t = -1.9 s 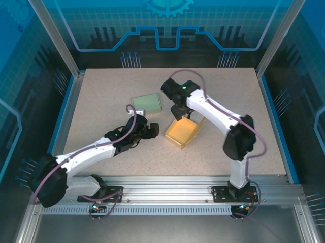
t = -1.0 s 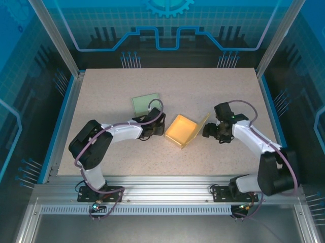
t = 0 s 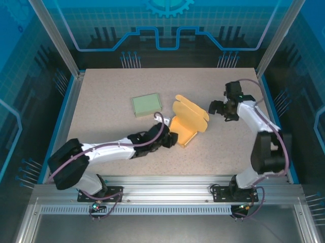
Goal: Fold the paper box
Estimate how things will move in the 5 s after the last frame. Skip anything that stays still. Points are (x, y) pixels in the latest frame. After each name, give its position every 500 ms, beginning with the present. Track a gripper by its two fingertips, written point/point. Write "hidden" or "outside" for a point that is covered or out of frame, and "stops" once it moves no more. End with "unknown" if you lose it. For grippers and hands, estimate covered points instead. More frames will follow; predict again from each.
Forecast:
yellow paper box: (187, 123) (187, 123) (187, 123) (186, 122) (184, 119) (181, 116) (178, 121) (178, 122) (177, 122) (177, 122) (174, 121)
robot's left gripper: (165, 132)/(175, 135) (160, 118)/(169, 123) (164, 119)/(170, 124) (165, 124)/(167, 126) (166, 121)/(166, 122) (161, 123)/(162, 125) (156, 126)/(165, 131) (153, 113)/(165, 119) (149, 106)/(158, 111) (158, 106)/(164, 110) (161, 108)/(162, 109)
robot's right gripper: (212, 111)/(228, 115) (225, 125)/(243, 132) (227, 127)/(246, 135) (226, 127)/(245, 135) (226, 127)/(245, 135) (225, 127)/(244, 134) (218, 128)/(236, 133) (208, 126)/(225, 129) (198, 115)/(213, 114) (191, 113)/(200, 112) (191, 116)/(194, 115)

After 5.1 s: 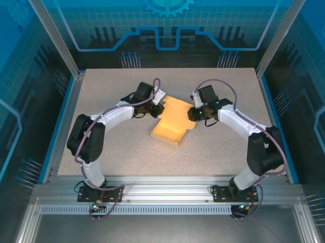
yellow paper box: (173, 121) (175, 120) (175, 119) (176, 118) (178, 115) (179, 115) (178, 120) (177, 127) (177, 132) stops
robot's left gripper: (162, 109)/(163, 109) (162, 110)/(162, 110) (161, 110)/(162, 110) (162, 110)/(162, 110) (166, 108)/(166, 108) (165, 109)/(166, 109) (165, 116)/(165, 116) (165, 122)/(166, 122) (165, 134)/(167, 134) (159, 136)/(171, 139) (155, 136)/(172, 140)
robot's right gripper: (190, 116)/(194, 115) (190, 112)/(195, 111) (191, 114)/(198, 113) (193, 114)/(196, 114) (194, 109)/(195, 109) (191, 110)/(192, 110) (191, 115)/(192, 115) (190, 126)/(192, 126) (187, 136)/(191, 136) (187, 137)/(195, 137) (186, 137)/(205, 134)

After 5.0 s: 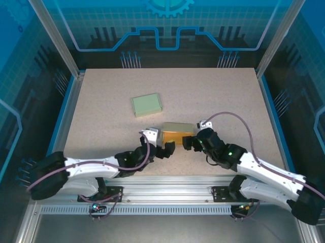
yellow paper box: (178, 133) (178, 133) (178, 134) (176, 136) (176, 136) (176, 136) (176, 135) (176, 135) (174, 132) (173, 128) (172, 126)
robot's left gripper: (155, 136)/(172, 140) (138, 119)/(156, 119) (151, 118)/(168, 120) (150, 133)/(164, 134) (150, 135)/(163, 135) (151, 130)/(164, 129) (150, 129)/(161, 128) (156, 132)/(162, 131) (159, 130)/(161, 129) (158, 130)/(160, 129) (156, 132)/(159, 130)
robot's right gripper: (186, 137)/(204, 135) (194, 122)/(214, 122) (188, 123)/(206, 124) (188, 135)/(205, 134) (187, 137)/(203, 138) (188, 134)/(205, 136) (188, 134)/(203, 138) (185, 133)/(198, 138) (182, 134)/(192, 140) (179, 129)/(186, 133) (180, 128)/(183, 130)

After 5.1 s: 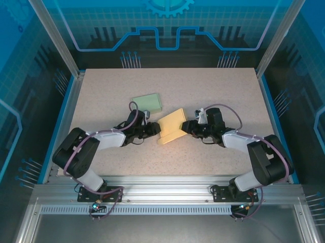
yellow paper box: (172, 126) (180, 124) (183, 124) (183, 122) (182, 123) (179, 127) (176, 131) (174, 131) (173, 131) stops
robot's left gripper: (155, 130)/(160, 129) (159, 128)/(171, 142) (174, 123)/(182, 137) (176, 120)/(182, 130) (177, 123)/(180, 127) (172, 126)/(173, 130) (168, 134)/(169, 139) (167, 134)/(168, 139) (168, 134)/(169, 139) (168, 132)/(169, 140) (167, 133)/(169, 142)
robot's right gripper: (180, 127)/(184, 130) (187, 126)/(191, 129) (189, 128)/(192, 132) (189, 126)/(193, 129) (188, 125)/(193, 130) (186, 123)/(195, 130) (191, 119)/(202, 128) (196, 120)/(210, 127) (198, 117)/(211, 124) (199, 115)/(211, 121) (189, 122)/(200, 121)

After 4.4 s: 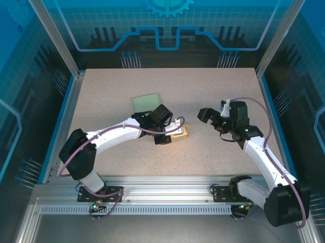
robot's left gripper: (168, 133)/(169, 140) (167, 132)/(169, 142) (166, 131)/(168, 140) (166, 131)/(168, 140) (167, 130)/(169, 139) (166, 129)/(168, 139) (165, 125)/(169, 136) (165, 124)/(168, 135) (164, 126)/(167, 135) (161, 121)/(167, 133) (149, 118)/(155, 125)
robot's right gripper: (199, 114)/(211, 122) (193, 118)/(205, 120) (186, 126)/(195, 123) (184, 128)/(191, 125) (186, 126)/(187, 125) (185, 125)/(186, 125) (185, 124)/(185, 124) (182, 125)/(182, 125) stops

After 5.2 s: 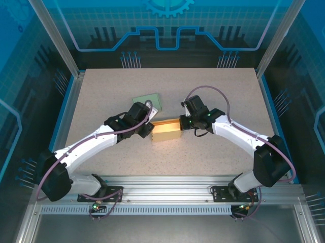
robot's left gripper: (143, 120)/(150, 126) (143, 123)/(150, 127) (148, 126)/(149, 126) (147, 128)/(150, 129) (149, 128)/(150, 129) (149, 129)/(150, 130) (150, 129)/(150, 129) (152, 128)/(152, 128) (153, 129)/(153, 129) (152, 129)/(153, 129) (152, 132)/(155, 132)

